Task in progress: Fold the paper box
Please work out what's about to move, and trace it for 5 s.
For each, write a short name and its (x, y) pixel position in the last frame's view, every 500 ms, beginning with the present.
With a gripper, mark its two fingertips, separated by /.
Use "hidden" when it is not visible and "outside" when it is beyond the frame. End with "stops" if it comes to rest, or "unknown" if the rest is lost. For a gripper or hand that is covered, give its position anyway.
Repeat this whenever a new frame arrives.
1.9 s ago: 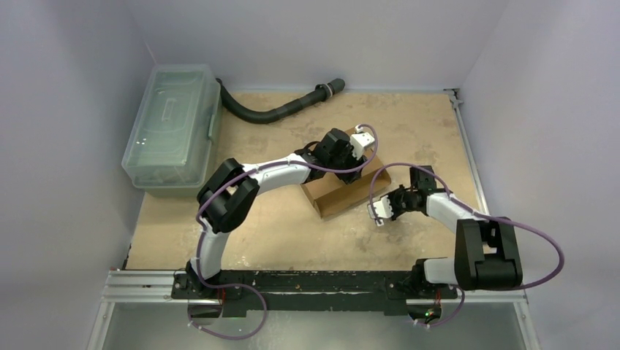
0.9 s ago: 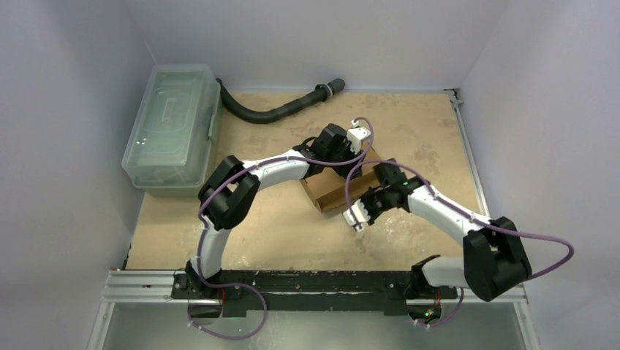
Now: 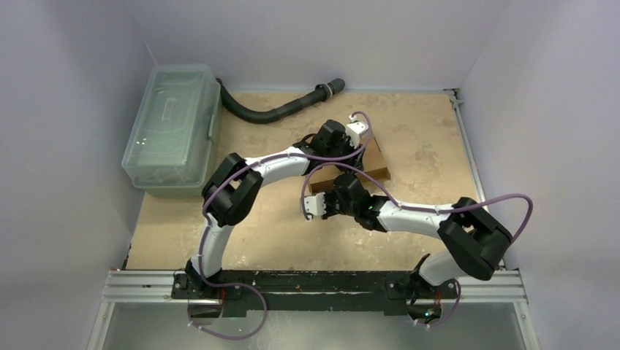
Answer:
robot's left gripper: (355, 164)/(363, 171) (343, 150)/(361, 162) (333, 118)/(350, 132) (337, 134)/(348, 144) (336, 137)/(346, 145) (335, 143)/(346, 147) (334, 144)/(345, 148) stops
robot's right gripper: (323, 195)/(323, 195) (363, 195)/(363, 194) (375, 201)/(375, 201) (374, 193)/(374, 193) (373, 176)/(373, 176) (339, 215)/(339, 215) (322, 203)/(322, 203) (348, 204)/(348, 204) (340, 195)/(340, 194) (341, 218)/(341, 217) (320, 207)/(320, 207)

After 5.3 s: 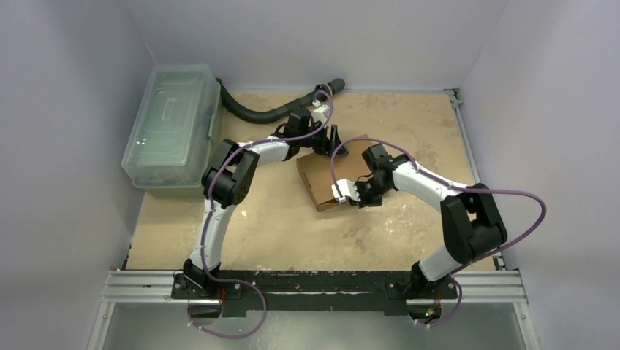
robot's left gripper: (337, 151)/(347, 154) (335, 149)/(345, 153) (337, 153)/(346, 156) (336, 153)/(346, 157) (336, 153)/(345, 157) (335, 152)/(345, 155) (333, 152)/(343, 154) (328, 154)/(342, 154) (301, 141)/(319, 141) (313, 170)/(325, 169) (314, 173)/(327, 171)
robot's right gripper: (358, 207)/(358, 207) (356, 198)/(356, 198) (384, 189)/(384, 189) (403, 181)/(403, 181) (390, 177)/(390, 177) (413, 161)/(413, 160) (391, 162)/(391, 162) (422, 149)/(423, 148) (378, 167)/(395, 168) (374, 171)/(385, 178) (377, 174)/(382, 180)

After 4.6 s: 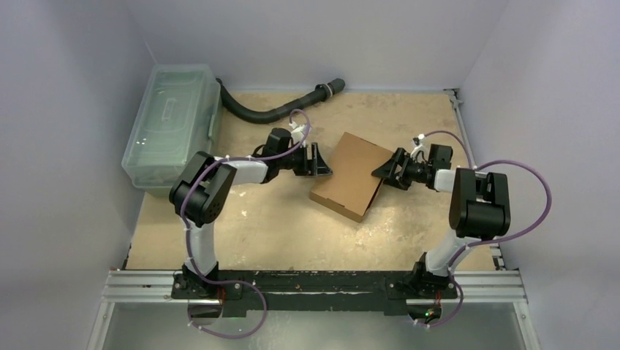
brown cardboard box: (352, 177) (354, 179) (361, 180) (363, 179) (353, 168) (332, 149) (333, 145) (355, 155) (377, 168) (362, 171) (355, 187)
robot's left gripper: (319, 172)/(331, 172) (306, 171)/(319, 167) (320, 181)/(330, 176) (336, 185)/(342, 179) (339, 188)/(344, 183) (320, 162)/(331, 160) (311, 140)/(327, 146) (341, 153)/(357, 163) (369, 167)/(385, 179) (384, 186)/(399, 196) (351, 181)/(372, 192)
robot's right gripper: (373, 172)/(383, 180) (380, 175)/(384, 181) (388, 179)/(390, 184) (390, 179)/(391, 184) (390, 177)/(394, 186) (396, 163)/(408, 166) (398, 161)/(412, 163) (399, 162)/(412, 165) (383, 177)/(384, 177) (364, 167)/(364, 167) (406, 150)/(408, 150)

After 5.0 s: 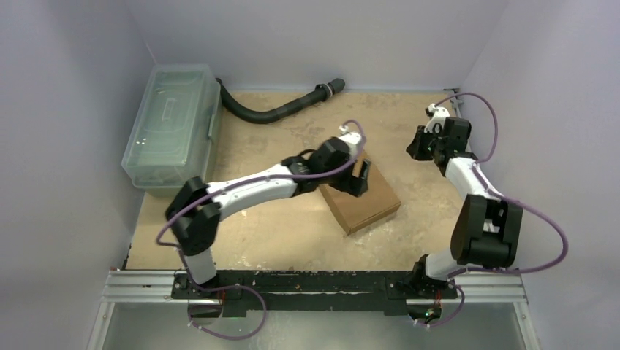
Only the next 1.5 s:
robot's left gripper: (344, 178)/(367, 188) (273, 153)/(297, 155) (266, 141)/(290, 145) (266, 145)/(290, 150)
robot's right gripper: (407, 149)/(410, 149) (416, 130)/(448, 120) (432, 129)/(468, 128) (432, 133)/(467, 133)

